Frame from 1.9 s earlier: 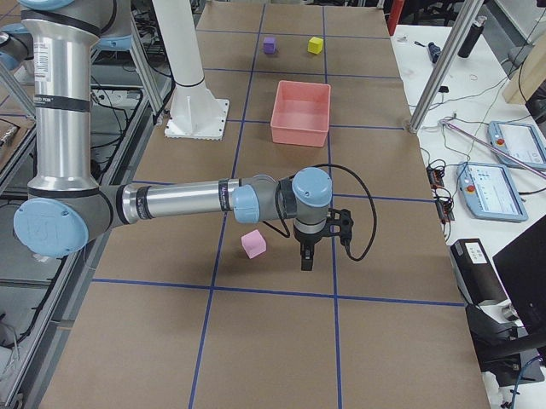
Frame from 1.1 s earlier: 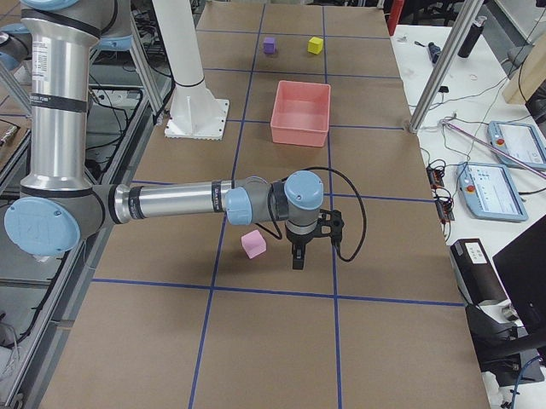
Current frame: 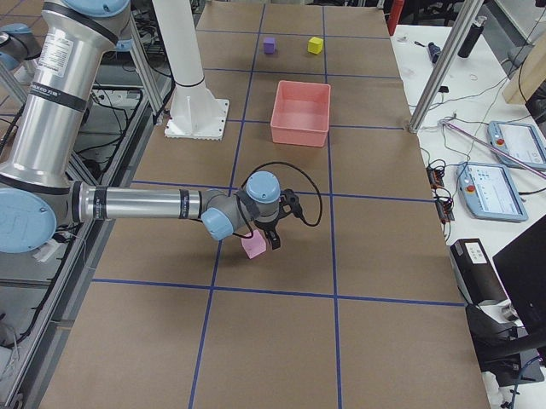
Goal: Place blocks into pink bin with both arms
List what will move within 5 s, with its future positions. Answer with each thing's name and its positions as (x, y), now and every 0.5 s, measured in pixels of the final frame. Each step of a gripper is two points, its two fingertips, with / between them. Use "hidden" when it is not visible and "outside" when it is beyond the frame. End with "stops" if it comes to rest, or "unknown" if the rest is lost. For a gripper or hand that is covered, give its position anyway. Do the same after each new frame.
pink block: (253, 244) (253, 245) (253, 244) (262, 232) (270, 220) (279, 197) (287, 155) (296, 113) (296, 113) (295, 115) (296, 118)
robot's left gripper: outside outside outside outside outside (301, 2)/(303, 9) (290, 16)/(292, 22) (282, 27)/(284, 33) (275, 29)/(277, 36) (270, 34)/(272, 42) (270, 39)/(270, 47)
robot's right gripper: (263, 221)/(273, 244) (257, 223)/(269, 244) (250, 229)/(262, 250) (247, 235)/(257, 254) (256, 224)/(262, 238) (288, 184)/(291, 198) (299, 135)/(299, 148) (296, 105)/(294, 116) (293, 105)/(290, 115) (293, 109)/(290, 119) (295, 110)/(292, 121)

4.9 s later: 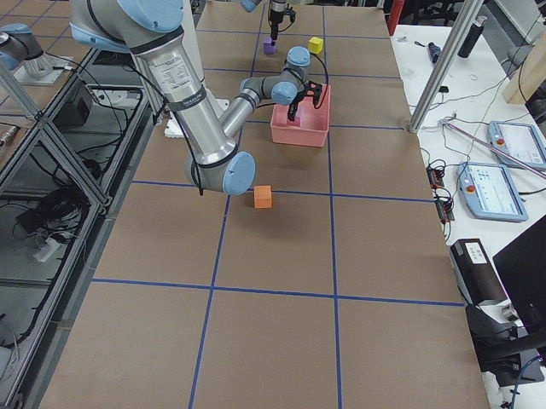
orange block: (263, 197) (263, 197) (263, 197) (263, 197) (263, 197) (264, 196) (271, 184) (279, 172) (287, 156) (296, 113) (287, 109)
purple block: (269, 45) (269, 45) (270, 47) (279, 53) (295, 61) (309, 70) (312, 82) (315, 94) (317, 104) stops
robot's left gripper: (270, 39)/(271, 47) (270, 40)/(270, 47) (271, 44)/(271, 48) (284, 49)/(285, 53) (302, 55)/(305, 58) (308, 68)/(312, 71) (303, 80)/(307, 84) (301, 77)/(307, 84) (300, 53)/(301, 60) (313, 36)/(309, 44) (321, 32)/(314, 40)
robot's right gripper: (294, 111)/(291, 120) (297, 104)/(293, 120) (304, 111)/(298, 129) (291, 158)/(287, 178) (278, 175)/(276, 195) (267, 180)/(267, 199) (264, 186)/(264, 204) (265, 186)/(265, 199) (288, 152)/(287, 165) (300, 107)/(297, 118) (289, 98)/(286, 109)

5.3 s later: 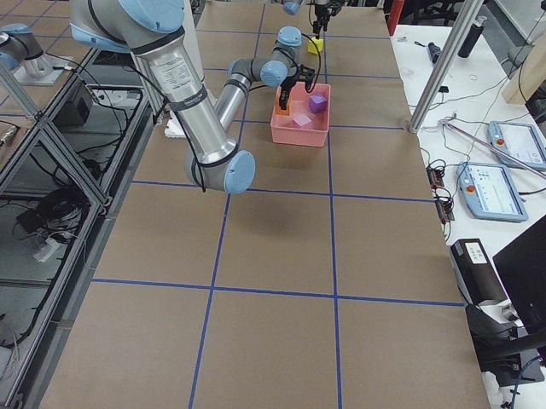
orange block: (282, 107) (285, 114) (287, 121) hidden hidden hidden hidden hidden (286, 123) stops
yellow block: (316, 45) (316, 45) (316, 45) (316, 46) (317, 46) (314, 54) (307, 73) (299, 92) (294, 103) stops
robot's left gripper: (323, 34)/(316, 41) (324, 37)/(317, 44) (320, 41)/(314, 46) (318, 41)/(313, 47) (319, 43)/(315, 47) (324, 44)/(323, 47) (319, 59)/(321, 59) (295, 84)/(297, 85) (296, 78)/(298, 81) (304, 45)/(303, 48) (300, 22)/(297, 27)
robot's right gripper: (285, 100)/(282, 110) (281, 104)/(278, 114) (287, 95)/(282, 110) (303, 88)/(297, 106) (312, 121)/(304, 140) (309, 170)/(306, 191) (307, 205)/(307, 230) (306, 213)/(307, 238) (303, 216)/(304, 241) (301, 225)/(303, 252) (303, 231)/(305, 258)

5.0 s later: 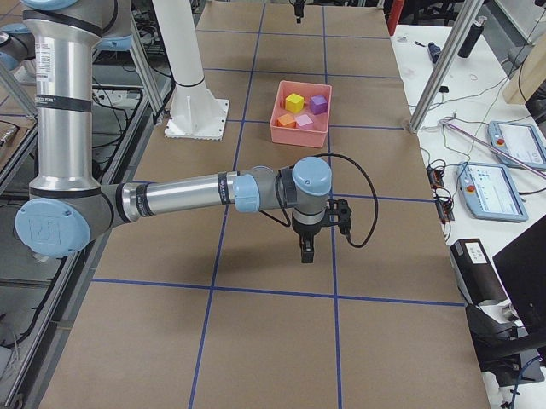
robot's left gripper: (300, 21)/(297, 26) (300, 4)/(298, 12) outside/(298, 6) outside/(297, 6) outside/(299, 6) outside/(300, 4) stops
robot's right gripper: (303, 231)/(305, 258) (304, 232)/(306, 260) (303, 236)/(305, 264) (301, 239)/(302, 267) (299, 243)/(299, 271) (300, 243)/(300, 271) (300, 243)/(300, 271) (300, 243)/(300, 271) (299, 244)/(299, 273) (299, 248)/(299, 276) (298, 249)/(298, 278)

